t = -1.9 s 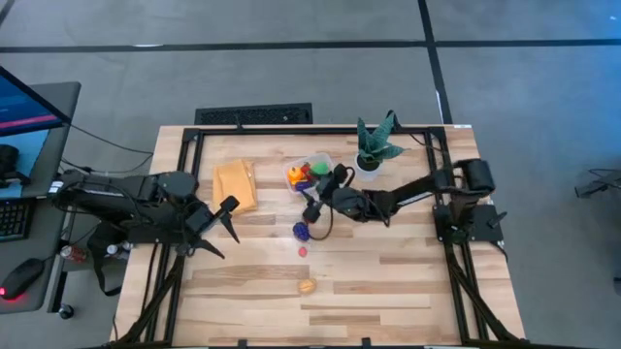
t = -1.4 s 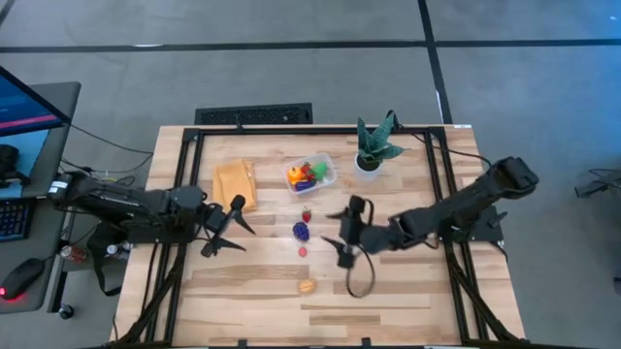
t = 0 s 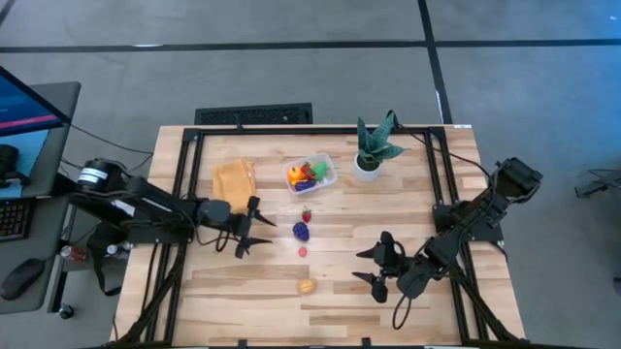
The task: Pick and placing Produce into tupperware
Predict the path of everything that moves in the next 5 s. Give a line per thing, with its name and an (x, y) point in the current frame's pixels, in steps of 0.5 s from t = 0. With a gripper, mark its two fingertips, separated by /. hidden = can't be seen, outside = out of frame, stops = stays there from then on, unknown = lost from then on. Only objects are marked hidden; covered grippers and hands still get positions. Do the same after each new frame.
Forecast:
robot's left gripper: (277, 227)/(273, 241) (298, 227)/(294, 240) (305, 225)/(300, 238) (307, 219)/(300, 234) (307, 219)/(296, 234) (310, 217)/(298, 230) (314, 223)/(301, 237) (316, 223)/(303, 238) (319, 225)/(307, 240) (315, 221)/(305, 236) (314, 221)/(305, 236)

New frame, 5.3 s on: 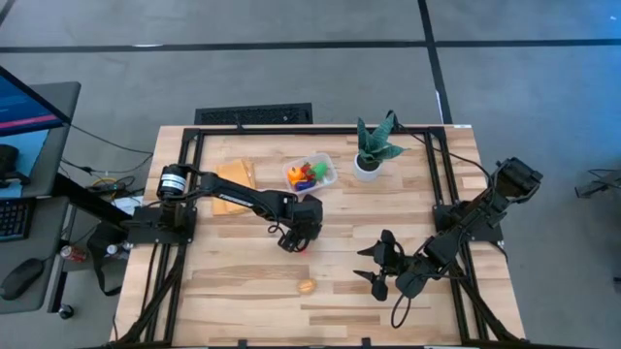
purple toy grapes: hidden hidden hidden (312, 238) (311, 209) (307, 179) (311, 166) (315, 162) stops
robot's left gripper: (314, 222)/(306, 235) (313, 224)/(306, 235) (315, 230)/(308, 242) (316, 234)/(307, 246) (313, 203)/(306, 216) (307, 172)/(303, 185) (308, 153)/(307, 166) (317, 147)/(316, 161) (319, 151)/(317, 163) stops

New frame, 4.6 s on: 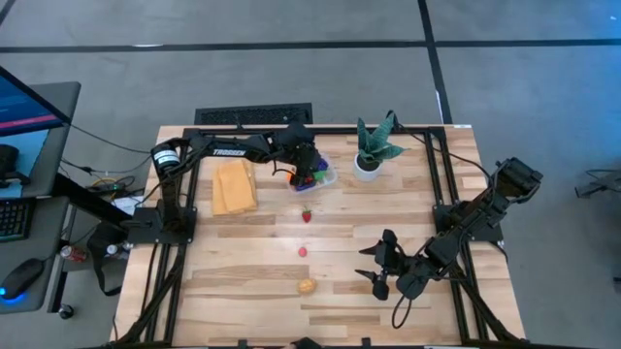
robot's left gripper: (320, 157)/(318, 170) (319, 153)/(316, 168) (322, 150)/(320, 166) (317, 163)/(313, 178) (299, 187)/(293, 200) (295, 205)/(289, 217) (273, 225)/(266, 238) (254, 212)/(251, 228) (252, 202)/(251, 218) (254, 206)/(252, 223) (254, 207)/(252, 223)
robot's right gripper: (355, 270)/(359, 253) (355, 270)/(359, 253) (355, 270)/(359, 253) (355, 270)/(359, 253) (355, 270)/(359, 253) (355, 270)/(359, 253) (357, 274)/(360, 257) (351, 262)/(356, 245) (336, 228)/(345, 214) (313, 224)/(321, 212) (305, 222)/(313, 209)

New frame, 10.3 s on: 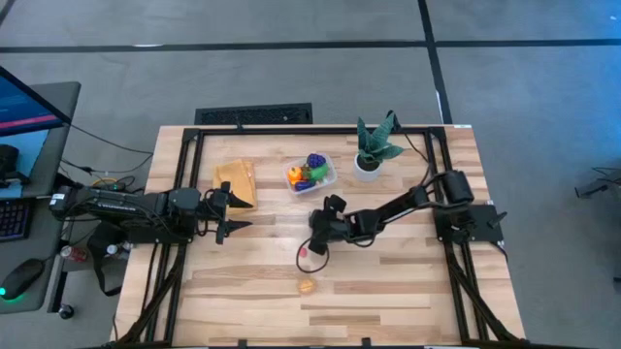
red toy strawberry: (313, 219) (319, 211) (329, 195) hidden hidden hidden (324, 181) stops
robot's right gripper: (310, 224)/(314, 216) (315, 217)/(318, 208) (325, 191)/(330, 182) (323, 178)/(327, 170) (321, 179)/(325, 170) (318, 182)/(325, 169) (321, 202)/(327, 187) (327, 252)/(329, 236) (316, 291)/(316, 273) (311, 294)/(311, 277) (307, 291)/(308, 274)

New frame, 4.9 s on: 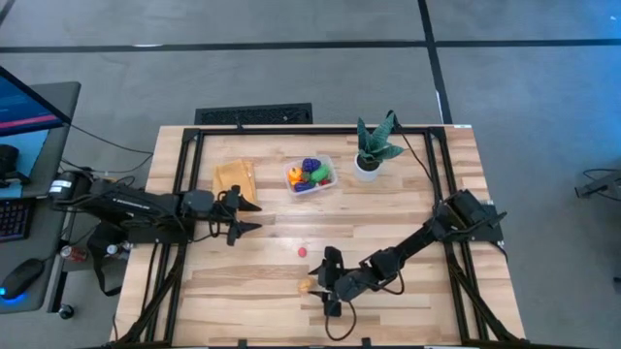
pale orange toy onion: (307, 286) (307, 286) (307, 286) (304, 288) (305, 286) (304, 285) (304, 284) (304, 282) (309, 274) (322, 246) (323, 216)
robot's right gripper: (308, 291)/(308, 274) (307, 291)/(308, 274) (306, 294)/(306, 277) (304, 295)/(304, 279) (304, 293)/(304, 277) (305, 290)/(306, 276) (305, 289)/(306, 277) (305, 289)/(305, 277) (309, 282)/(310, 269) (323, 252)/(325, 240) (323, 222)/(327, 210)

